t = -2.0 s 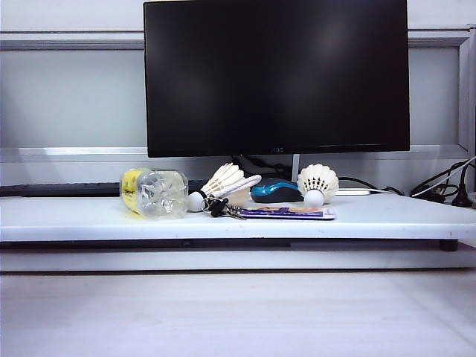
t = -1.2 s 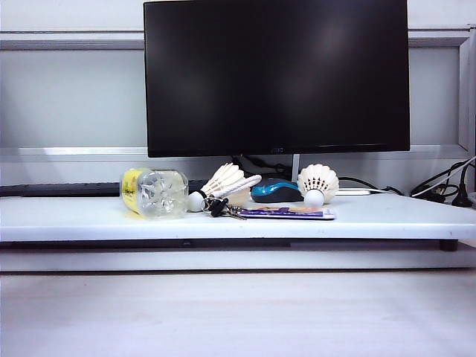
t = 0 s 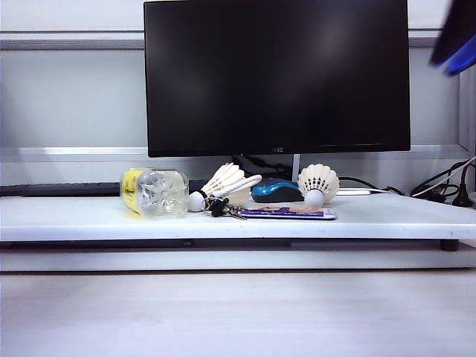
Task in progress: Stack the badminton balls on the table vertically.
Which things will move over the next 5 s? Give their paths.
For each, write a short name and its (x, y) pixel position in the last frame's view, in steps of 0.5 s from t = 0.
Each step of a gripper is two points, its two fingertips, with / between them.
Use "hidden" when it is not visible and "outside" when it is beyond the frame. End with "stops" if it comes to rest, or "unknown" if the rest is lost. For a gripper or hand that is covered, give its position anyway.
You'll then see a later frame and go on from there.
white feather shuttlecock: (318, 185) (318, 185) (318, 185) (318, 185) (318, 185) (318, 185) (312, 186) (299, 187) (275, 186) (269, 187) (264, 189)
robot's right gripper: (439, 61)/(453, 69) (359, 106)/(357, 101) (336, 124)/(328, 109) (319, 168)/(315, 153) (326, 177)/(325, 161) (329, 190)/(329, 175) (330, 199)/(330, 184) (319, 212)/(321, 198) (297, 203)/(308, 191) (273, 192)/(291, 186) (270, 209)/(289, 204)

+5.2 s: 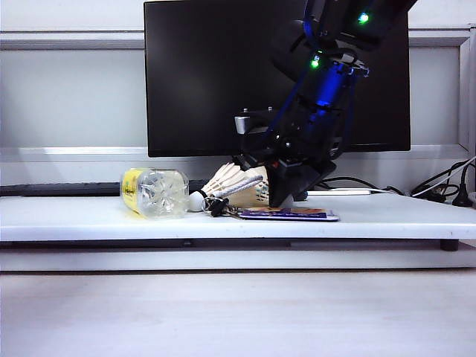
white feather shuttlecock: (262, 189) (300, 184) (346, 155) (353, 148) (329, 158) (318, 163) (341, 171) (347, 173) (344, 179) (341, 185) (341, 185)
robot's right gripper: (274, 208)/(286, 205) (317, 205)/(328, 201) (358, 138)/(369, 136) (388, 140)/(400, 141) (348, 152)/(360, 156) (324, 162)/(337, 170) (327, 161)/(340, 168) (333, 173)/(347, 179) (318, 171)/(335, 178) (312, 171)/(334, 181) (303, 159)/(322, 159)

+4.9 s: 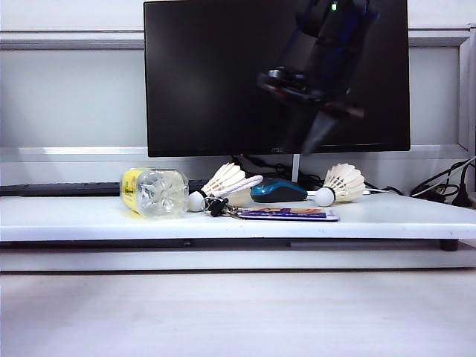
white feather shuttlecock: (341, 185) (341, 185) (341, 185) (341, 185) (341, 185) (341, 185) (347, 186) (358, 189) (358, 189) (335, 188) (321, 171)
robot's right gripper: (283, 152)/(306, 157) (346, 173)/(354, 165) (329, 174)/(328, 166) (325, 173)/(311, 164) (328, 186)/(309, 176) (329, 197)/(309, 188) (349, 200)/(328, 192) (350, 211)/(330, 203) (350, 214)/(337, 209) (312, 206)/(311, 198) (292, 172)/(300, 166)

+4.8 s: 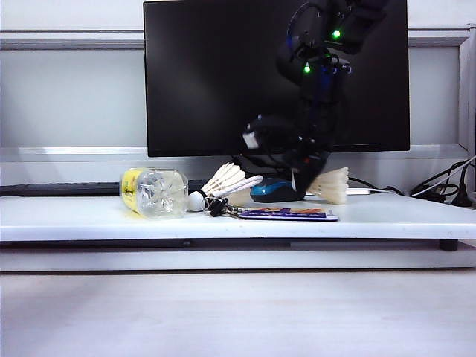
white feather shuttlecock: (323, 184) (318, 146) (325, 116) (359, 123) (377, 173) (374, 180) (364, 176) (357, 179) stops
robot's right gripper: (301, 196)/(305, 188) (294, 129)/(305, 130) (303, 105)/(315, 108) (347, 80)/(360, 82) (371, 150)/(386, 152) (367, 156)/(382, 158) (358, 150)/(375, 152) (344, 144)/(366, 146) (319, 98)/(342, 97) (280, 82)/(293, 85) (288, 102)/(297, 105)

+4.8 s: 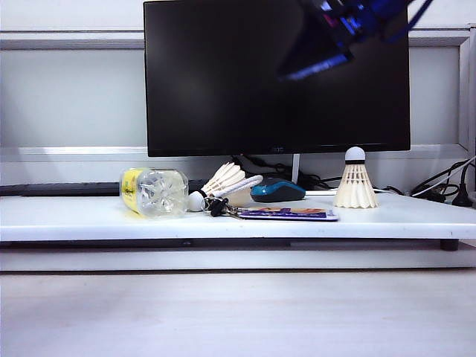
robot's left gripper: outside outside outside outside (49, 50)/(49, 50) (75, 55)/(75, 55) (73, 60)/(73, 60) (72, 65)/(72, 65) stops
robot's right gripper: (277, 73)/(288, 76) (292, 126)/(297, 129) (259, 100)/(265, 104) (259, 137)/(264, 139) (226, 123)/(229, 124) (223, 142)/(219, 137) (211, 175)/(206, 167) (194, 189)/(189, 180) (195, 191)/(191, 182) (194, 191)/(189, 181) (188, 206)/(183, 196)

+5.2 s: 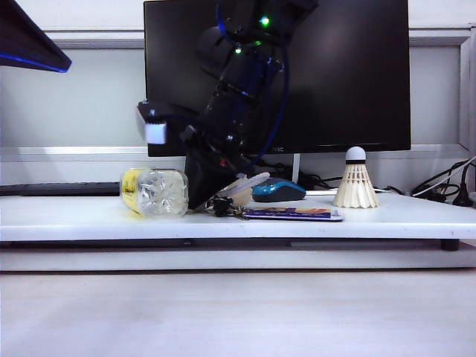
white feather shuttlecock: (225, 190) (230, 190) (234, 190) (228, 183) (219, 167) (211, 160) (201, 181) (199, 184) (200, 185) (201, 186) (204, 187)
robot's right gripper: (187, 209)/(182, 198) (197, 210)/(191, 199) (202, 207)/(197, 198) (197, 201)/(194, 192) (186, 177)/(186, 169) (180, 114)/(186, 109) (205, 83)/(212, 83) (205, 169)/(201, 157) (195, 176)/(189, 162) (185, 177)/(180, 163) (179, 185)/(177, 172)

